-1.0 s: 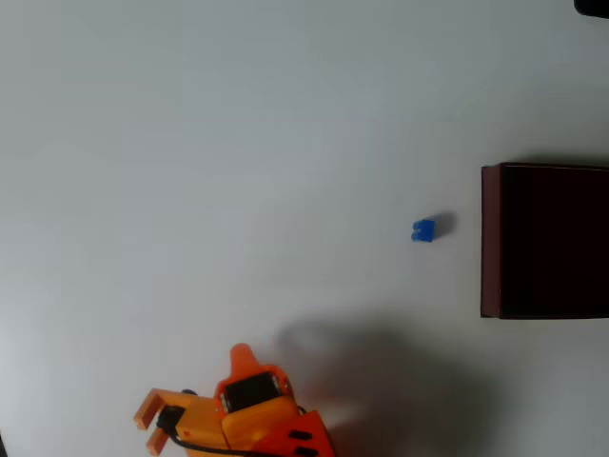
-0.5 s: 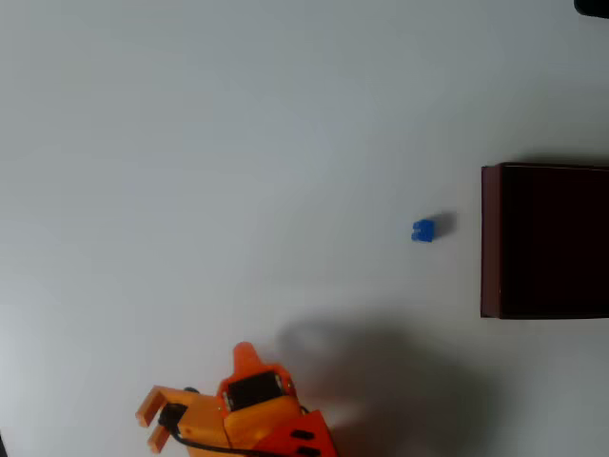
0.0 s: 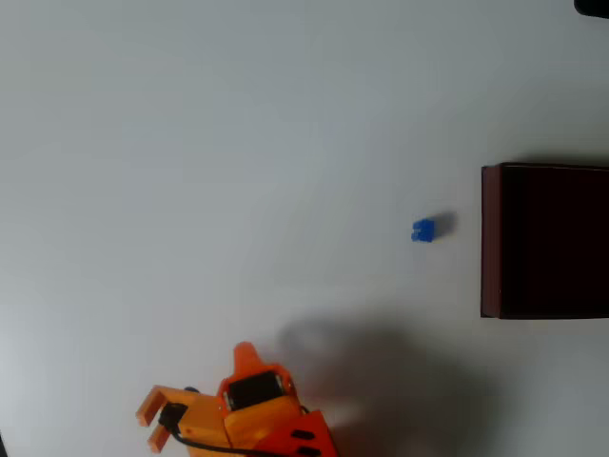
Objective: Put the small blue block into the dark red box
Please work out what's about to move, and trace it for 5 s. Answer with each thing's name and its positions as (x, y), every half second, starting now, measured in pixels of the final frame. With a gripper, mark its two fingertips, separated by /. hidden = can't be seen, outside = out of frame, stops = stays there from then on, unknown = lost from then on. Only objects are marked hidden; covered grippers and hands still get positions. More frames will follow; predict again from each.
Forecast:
gripper: (247, 351)/(247, 351) (244, 348)/(244, 348) (318, 319)/(353, 294) (387, 272)/(435, 261) (396, 262)/(445, 267) (397, 233)/(443, 241) (403, 233)/(447, 242) (398, 233)/(442, 241) (406, 234)/(412, 235) (484, 226)/(492, 225) (551, 258)/(562, 256)

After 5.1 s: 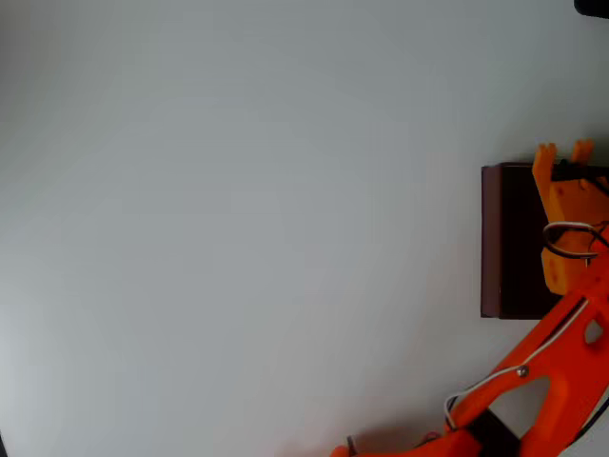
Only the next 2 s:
gripper: (551, 259)/(575, 254) (535, 273)/(560, 260) (362, 318)/(362, 318) (249, 349)/(249, 349) (246, 353)/(246, 353)

